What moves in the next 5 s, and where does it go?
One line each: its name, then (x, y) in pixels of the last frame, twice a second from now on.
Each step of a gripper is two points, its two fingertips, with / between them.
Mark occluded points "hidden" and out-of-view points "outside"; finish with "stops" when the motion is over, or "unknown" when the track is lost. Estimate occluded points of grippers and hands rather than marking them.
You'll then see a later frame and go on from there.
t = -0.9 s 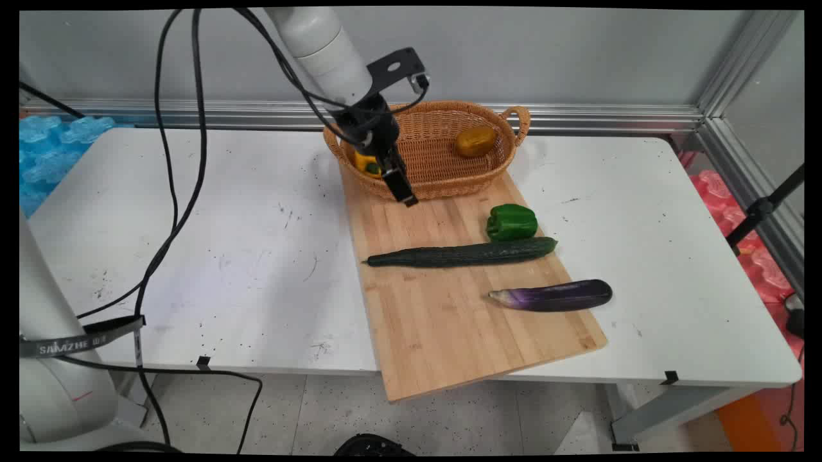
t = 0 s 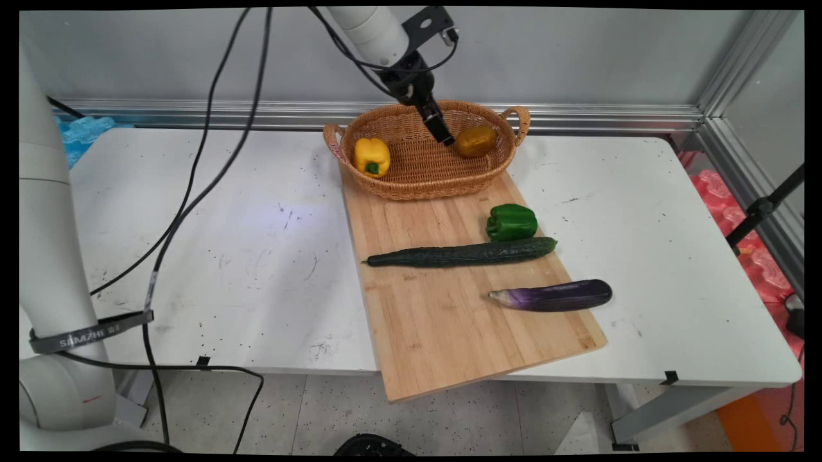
yellow-brown potato: (475, 140) (475, 140) (475, 140) (475, 140) (478, 137) (490, 128) (503, 123) (501, 147) (485, 184) (474, 215) (467, 241)
black robot gripper: (448, 142)/(439, 122) (466, 141)/(457, 120) (476, 147)/(467, 126) (481, 151)/(472, 130) (486, 149)/(478, 132) (498, 139)/(490, 122) (513, 135)/(504, 116) (513, 162)/(503, 141) (494, 201)/(486, 178) (479, 233)/(474, 208) (469, 259)/(464, 234)

